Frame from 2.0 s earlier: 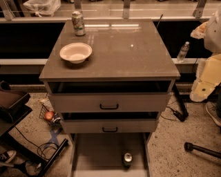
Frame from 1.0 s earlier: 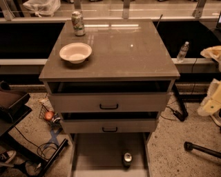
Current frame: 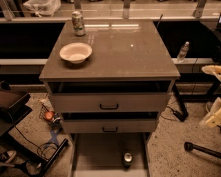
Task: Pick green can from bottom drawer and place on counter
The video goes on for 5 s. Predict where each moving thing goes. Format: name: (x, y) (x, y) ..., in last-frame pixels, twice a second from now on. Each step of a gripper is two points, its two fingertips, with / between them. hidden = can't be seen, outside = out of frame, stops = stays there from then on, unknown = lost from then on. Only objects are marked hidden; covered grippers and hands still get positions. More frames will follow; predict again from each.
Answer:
robot gripper: (202, 69)/(201, 124) (203, 91)/(195, 143) (210, 111)/(198, 161) (208, 112)/(196, 162) (204, 117)/(191, 165) (194, 131)/(178, 173) (185, 139)/(170, 176) (181, 139)/(166, 176) (168, 139)/(155, 175) (159, 143)/(147, 176) (150, 146)/(139, 176)

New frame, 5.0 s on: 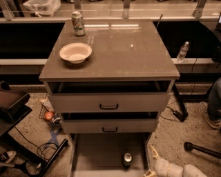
green can: (127, 160) (127, 160) (127, 160) (127, 159) (127, 157) (128, 157) (130, 157) (138, 154) (146, 150) (151, 145) (156, 139)
robot gripper: (150, 146)/(139, 176) (140, 143)/(132, 176) (132, 142)/(126, 173) (126, 143)/(123, 169) (124, 148)/(123, 160) (125, 149)/(123, 161) (127, 148)/(125, 160) (135, 144)/(133, 157) (143, 140)/(141, 154) (148, 134)/(145, 148) (153, 128)/(150, 142)

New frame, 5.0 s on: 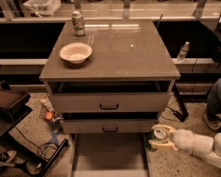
green can: (156, 139) (165, 120) (169, 96) (170, 71) (170, 60) (160, 43) (147, 26) (137, 24) (127, 27) (126, 31) (125, 34)
robot gripper: (153, 128)/(150, 142) (163, 106)/(158, 120) (167, 82)/(160, 94) (168, 57)/(161, 67) (168, 47)/(161, 56) (158, 30)/(151, 38) (145, 13)/(138, 20) (135, 12)/(128, 18) (125, 17)/(119, 22) (123, 22)/(117, 27) (122, 24)/(116, 30)

